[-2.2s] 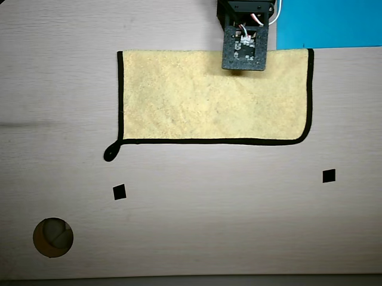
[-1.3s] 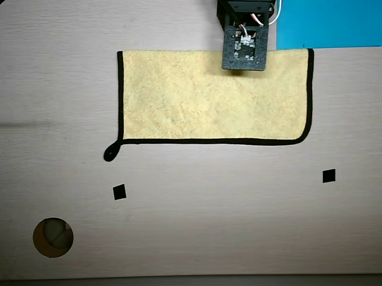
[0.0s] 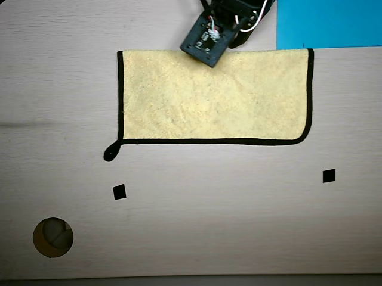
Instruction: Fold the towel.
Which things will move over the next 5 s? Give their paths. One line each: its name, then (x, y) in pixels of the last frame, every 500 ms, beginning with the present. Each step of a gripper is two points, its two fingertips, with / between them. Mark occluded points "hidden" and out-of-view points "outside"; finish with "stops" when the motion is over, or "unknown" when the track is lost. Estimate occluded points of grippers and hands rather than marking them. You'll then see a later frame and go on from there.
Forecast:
yellow towel with black trim: (215, 97) (215, 97) (215, 97) (215, 97) (215, 98) (215, 98) (215, 99) (222, 99) (239, 99) (251, 103) (264, 99)
gripper: (228, 39)/(228, 39) (197, 31)/(198, 39) (153, 32)/(143, 51) (141, 43)/(127, 61) (142, 55)/(131, 71) (136, 61)/(135, 62) (135, 68)/(135, 68) (156, 75)/(156, 75) (199, 67)/(199, 67) (242, 61)/(242, 61) (276, 67)/(276, 67)

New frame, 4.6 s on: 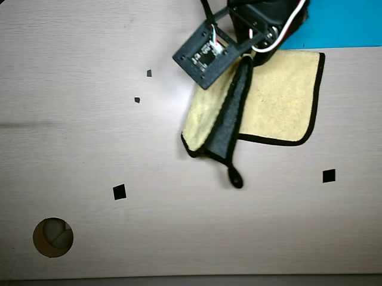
yellow towel with black trim: (253, 104) (267, 97) (280, 91) (276, 96) (265, 112) (268, 102) (272, 94) (275, 93) (278, 92) stops
gripper: (248, 62)/(248, 62) (286, 60)/(286, 60) (309, 49)/(309, 49) (290, 86)/(290, 86) (268, 108)/(268, 108) (290, 56)/(290, 56) (304, 65)/(304, 65) (306, 54)/(306, 54) (316, 55)/(316, 55) (313, 52)/(325, 59) (327, 60)/(346, 72)

